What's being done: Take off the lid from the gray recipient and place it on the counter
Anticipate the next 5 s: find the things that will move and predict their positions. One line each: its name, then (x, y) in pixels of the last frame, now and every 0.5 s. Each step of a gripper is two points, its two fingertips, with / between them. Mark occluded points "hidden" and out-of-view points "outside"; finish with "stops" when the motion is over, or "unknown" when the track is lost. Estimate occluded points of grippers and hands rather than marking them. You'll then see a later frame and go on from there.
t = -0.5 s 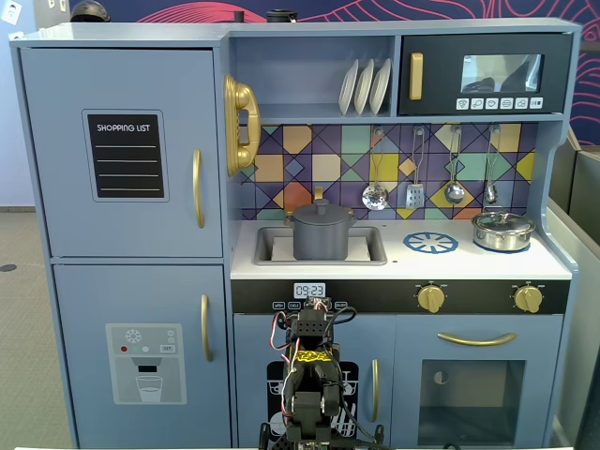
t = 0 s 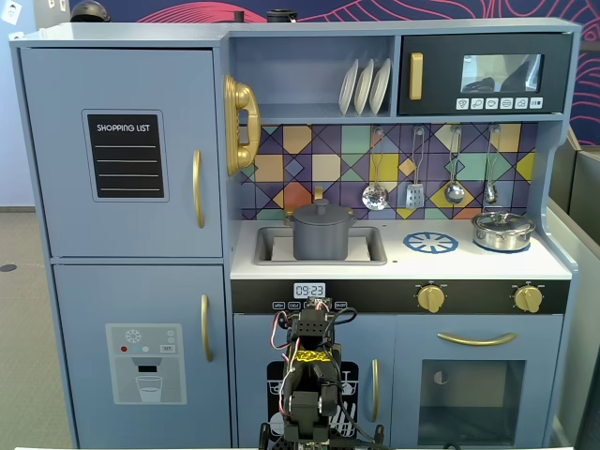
gray pot lid: (322, 213) (322, 213) (322, 213) (322, 213) (322, 213) (322, 213) (322, 213) (319, 203) (364, 201) (416, 229) (420, 248)
black robot gripper: (313, 330)/(321, 330) (310, 285)/(320, 285) (307, 239)/(319, 239) (307, 215)/(324, 215) (309, 206)/(329, 206) (311, 204)/(329, 204) (315, 204)/(327, 204) (313, 195)/(324, 195) (358, 192)/(368, 194) (411, 217)/(421, 220) (415, 237)/(426, 241)

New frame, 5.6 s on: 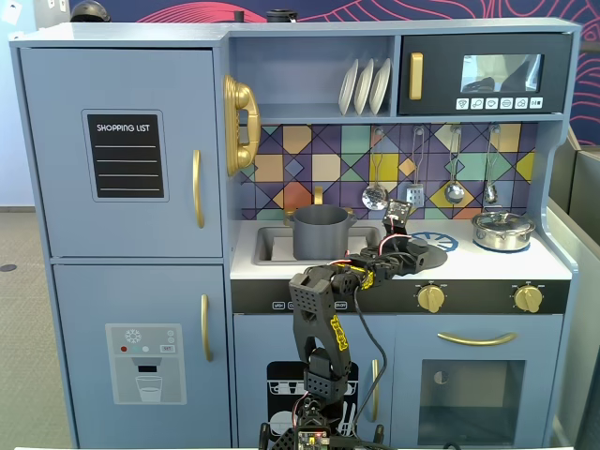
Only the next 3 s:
black robot gripper: (414, 243)/(425, 247) (413, 240)/(436, 249) (377, 230)/(395, 236) (325, 277)/(338, 278) (312, 320)/(321, 320) (310, 331)/(318, 331) (312, 330)/(320, 330)

